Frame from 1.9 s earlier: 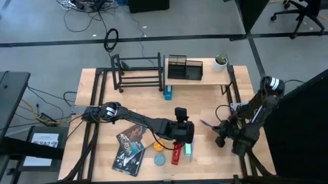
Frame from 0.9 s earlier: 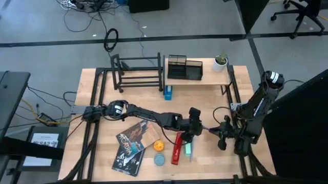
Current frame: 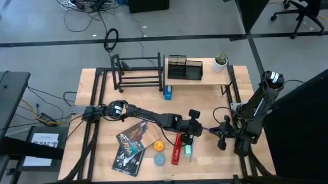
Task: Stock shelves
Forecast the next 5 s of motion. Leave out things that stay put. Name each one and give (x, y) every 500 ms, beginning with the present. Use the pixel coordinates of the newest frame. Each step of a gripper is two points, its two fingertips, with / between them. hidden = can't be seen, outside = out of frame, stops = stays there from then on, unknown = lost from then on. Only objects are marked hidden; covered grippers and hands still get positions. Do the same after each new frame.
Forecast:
dark purple pen: (203, 128) (202, 128) (193, 111) hidden hidden hidden hidden hidden hidden (175, 62) (175, 62)
left gripper: (199, 126)/(198, 129) (198, 126)/(197, 128) (188, 110)/(187, 112) (175, 77)/(176, 79) (173, 60)/(174, 62) (172, 59)/(174, 62) (171, 58)/(175, 63) (169, 74)/(172, 81) (167, 101)/(168, 111) (165, 123)/(164, 134) (166, 123)/(165, 134)
right gripper: (209, 129)/(209, 131) (209, 128)/(209, 132) (210, 124)/(208, 131) (209, 122)/(207, 129) (209, 123)/(207, 129) (209, 123)/(207, 129) (209, 123)/(207, 129) (205, 127)/(205, 133) (200, 134)/(202, 141) (195, 140)/(199, 147) (196, 142)/(199, 147)

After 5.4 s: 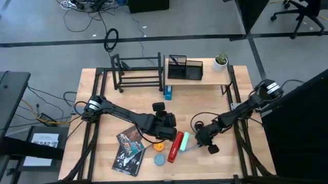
light purple pen: (191, 149) (200, 149) (199, 148) (199, 147) (199, 147) (198, 142) (201, 135) (196, 127) (190, 121) (184, 116) (183, 111)
left gripper: (167, 123)/(166, 134) (176, 123)/(175, 134) (181, 124)/(179, 135) (184, 123)/(182, 135) (186, 123)/(184, 134) (189, 122)/(187, 132) (197, 130)/(196, 136) (196, 123)/(194, 130) (188, 120)/(187, 124) (179, 117)/(181, 119) (178, 112)/(179, 114)
right gripper: (197, 144)/(199, 147) (206, 134)/(207, 137) (208, 143)/(209, 146) (205, 142)/(206, 146) (202, 141)/(202, 147) (203, 142)/(202, 145) (205, 134)/(204, 137) (200, 127)/(200, 130) (198, 121)/(197, 127) (195, 114)/(195, 124) (191, 108)/(188, 116)

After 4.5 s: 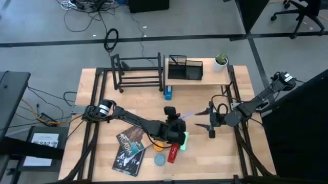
light purple pen: (184, 116) (183, 111) (189, 112) (192, 104) (195, 96) hidden hidden hidden (182, 59) hidden hidden
left gripper: (179, 117)/(181, 119) (178, 112)/(179, 114) (184, 110)/(186, 114) (179, 109)/(181, 113) (173, 108)/(176, 112) (173, 110)/(175, 114) (173, 113)/(176, 117) (173, 113)/(176, 118) (174, 113)/(177, 118) (177, 114)/(179, 118) (178, 114)/(180, 119)
right gripper: (195, 114)/(195, 124) (191, 108)/(188, 116) (189, 112)/(184, 117) (191, 102)/(188, 106) (193, 91)/(191, 95) (188, 73)/(187, 75) (182, 52)/(181, 54) (181, 47)/(179, 50) (183, 45)/(179, 51) (178, 47)/(177, 53) (177, 51)/(176, 55)

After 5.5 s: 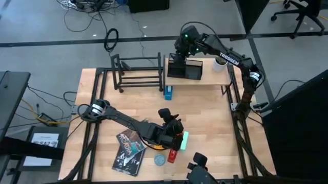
left gripper: (178, 114)/(181, 120) (180, 115)/(182, 121) (181, 116)/(183, 121) (182, 117)/(184, 122) (184, 120)/(186, 126) (182, 129)/(185, 133) (171, 135)/(176, 139) (161, 142)/(167, 144) (156, 137)/(161, 141) (145, 134)/(148, 139) (130, 128)/(128, 132)
right gripper: (176, 54)/(175, 56) (176, 54)/(175, 57) (176, 54)/(175, 57) (181, 48)/(179, 54) (191, 63)/(189, 70) (193, 106)/(193, 112) (191, 128)/(191, 134) (188, 151)/(188, 155) (187, 151)/(187, 156) (186, 152)/(187, 156) (187, 155)/(188, 159)

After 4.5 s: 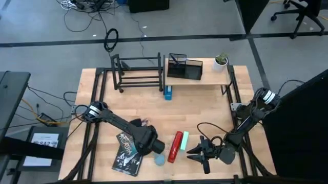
tan illustrated notebook: (138, 137) (138, 137) (138, 137) (138, 136) (143, 129) (150, 120) (146, 124) (144, 132) (143, 137) stops
left gripper: (145, 134)/(148, 139) (130, 128)/(128, 132) (129, 128)/(127, 134) (129, 130)/(127, 133) (133, 126)/(132, 128) (138, 121)/(137, 123) (141, 126)/(141, 128) (143, 138)/(144, 140) (143, 146)/(144, 148) (145, 147)/(147, 149) (148, 146)/(150, 148)

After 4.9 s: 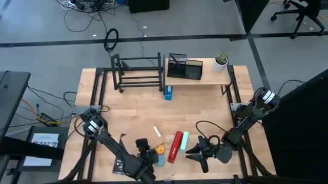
tan illustrated notebook: (143, 137) (142, 136) (142, 134) (151, 129) (157, 117) (151, 84) (145, 67) (150, 64) (154, 62) (154, 61) (159, 61)
left gripper: (148, 146)/(151, 149) (147, 145)/(149, 147) (146, 143)/(148, 144) (150, 137)/(152, 139) (152, 125)/(154, 126) (147, 91)/(149, 92) (145, 74)/(147, 74) (150, 71)/(153, 71) (153, 69)/(156, 69) (154, 68)/(157, 68) (159, 68)/(161, 68)

